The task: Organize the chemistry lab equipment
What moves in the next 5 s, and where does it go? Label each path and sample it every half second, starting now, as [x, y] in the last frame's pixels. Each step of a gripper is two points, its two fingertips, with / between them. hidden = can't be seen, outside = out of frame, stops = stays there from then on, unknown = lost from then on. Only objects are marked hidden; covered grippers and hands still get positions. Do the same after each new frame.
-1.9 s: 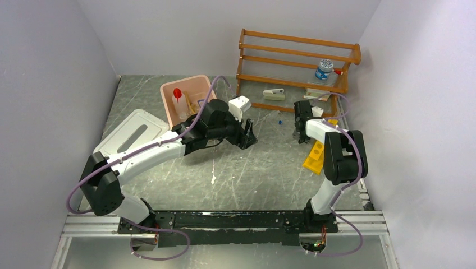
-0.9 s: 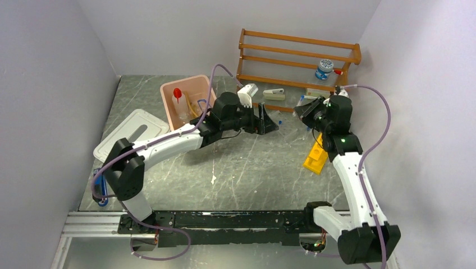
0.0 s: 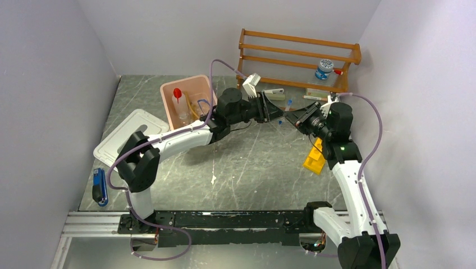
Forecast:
blue-capped test tube: [287, 108] [286, 109] [286, 108] [283, 111] [281, 114] [278, 117] [280, 115] hidden hidden hidden hidden
robot's left gripper: [284, 114]/[287, 114] [281, 121]/[285, 122] [283, 119]/[287, 119] [284, 118]/[285, 119] [280, 123]/[280, 123] [274, 125]/[274, 125] [270, 127]/[270, 128] [248, 120]/[259, 127] [238, 119]/[249, 124] stops
robot's right gripper: [285, 113]/[286, 115] [284, 114]/[285, 115] [283, 112]/[284, 114] [283, 112]/[284, 113] [282, 104]/[288, 111] [278, 108]/[283, 112] [279, 112]/[280, 113] [282, 116]/[284, 117] [285, 124]/[287, 124] [288, 123]/[290, 124] [287, 119]/[290, 120]

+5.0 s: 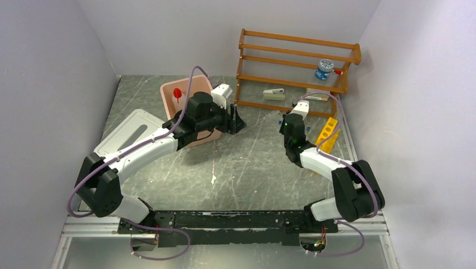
blue-capped test tube: [306, 132] [306, 132] hidden hidden hidden hidden hidden [309, 111] [302, 111] [296, 112] [289, 113]
robot's left gripper: [235, 120]/[245, 124] [234, 120]/[245, 124] [233, 120]/[244, 124] [230, 120]/[241, 124] [227, 121]/[238, 125] [226, 120]/[238, 125] [226, 120]/[238, 125] [232, 119]/[245, 125] [266, 118]/[274, 120] [286, 120]/[290, 119] [288, 123]/[289, 123]
robot's right gripper: [287, 119]/[289, 120] [284, 123]/[286, 123] [281, 122]/[288, 123] [295, 111]/[301, 113] [305, 129]/[310, 131] [304, 132]/[310, 134] [304, 132]/[305, 132] [307, 116]/[308, 116] [295, 109]/[296, 110] [289, 111]/[289, 112] [288, 107]/[293, 112]

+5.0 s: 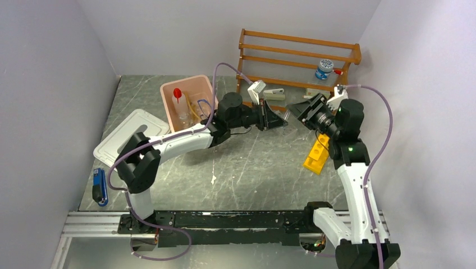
blue-capped test tube: [287, 114] [283, 117] [283, 117] hidden hidden hidden hidden hidden hidden [286, 131] hidden
robot's left gripper: [287, 124]/[288, 124] [279, 126]/[279, 126] [277, 126]/[278, 127] [255, 115]/[267, 124] [239, 106]/[252, 112] [236, 104]/[249, 109] [235, 103]/[248, 108] [235, 104]/[248, 109] [232, 104]/[245, 108] [165, 97]/[186, 95] [154, 143]/[166, 139]
robot's right gripper: [288, 106]/[294, 111] [286, 109]/[290, 112] [284, 114]/[285, 114] [296, 117]/[298, 117] [289, 126]/[291, 127] [286, 124]/[288, 125] [286, 125]/[288, 125] [283, 126]/[292, 127] [282, 117]/[294, 119] [269, 109]/[283, 112] [252, 118]/[263, 120]

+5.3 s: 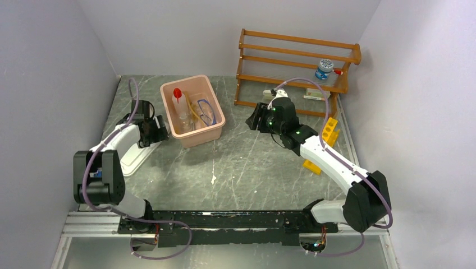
white plastic lid: [132, 141] [133, 143] [136, 144] [138, 143] [141, 140] [142, 138] [141, 137] [136, 136] [138, 133] [147, 129] [156, 116]
robot's left gripper: [150, 145]/[166, 139] [156, 142]/[160, 141] [159, 141]/[167, 138] [163, 134]/[164, 134] [160, 127]/[168, 125] [163, 136]/[166, 135] [164, 135]/[165, 135] [159, 132]/[159, 131] [158, 122]/[158, 122] [166, 122]/[166, 121] [164, 120]/[169, 117]
robot's right gripper: [247, 121]/[258, 122] [248, 122]/[259, 122] [248, 120]/[259, 120] [248, 119]/[259, 120] [249, 118]/[260, 119] [248, 118]/[259, 119] [238, 119]/[249, 119] [221, 125]/[232, 125] [192, 140]/[206, 138] [164, 147]/[178, 145] [169, 143]/[171, 144]

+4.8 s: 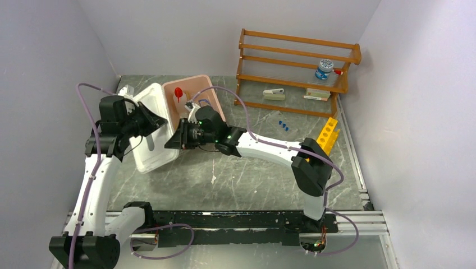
white plastic lid: [150, 128] [167, 97] [186, 98] [190, 103] [192, 104] stops
robot's left gripper: [166, 121]/[166, 121] [156, 98]/[170, 91] [154, 106]/[168, 99] [161, 117]/[173, 110] [165, 118]/[177, 111] [163, 115]/[175, 109] [168, 115]/[176, 112] [166, 113]/[176, 109] [153, 94]/[172, 89] [135, 117]/[155, 111] [112, 132]/[136, 129]
robot's right gripper: [165, 146]/[168, 146] [187, 115]/[189, 115] [209, 103]/[210, 105] [211, 109]/[212, 111] [216, 105]/[220, 113] [222, 108]/[232, 112] [220, 116]/[228, 117] [220, 116]/[225, 117] [226, 105]/[246, 107] [280, 119]/[304, 125] [311, 120]/[338, 129]

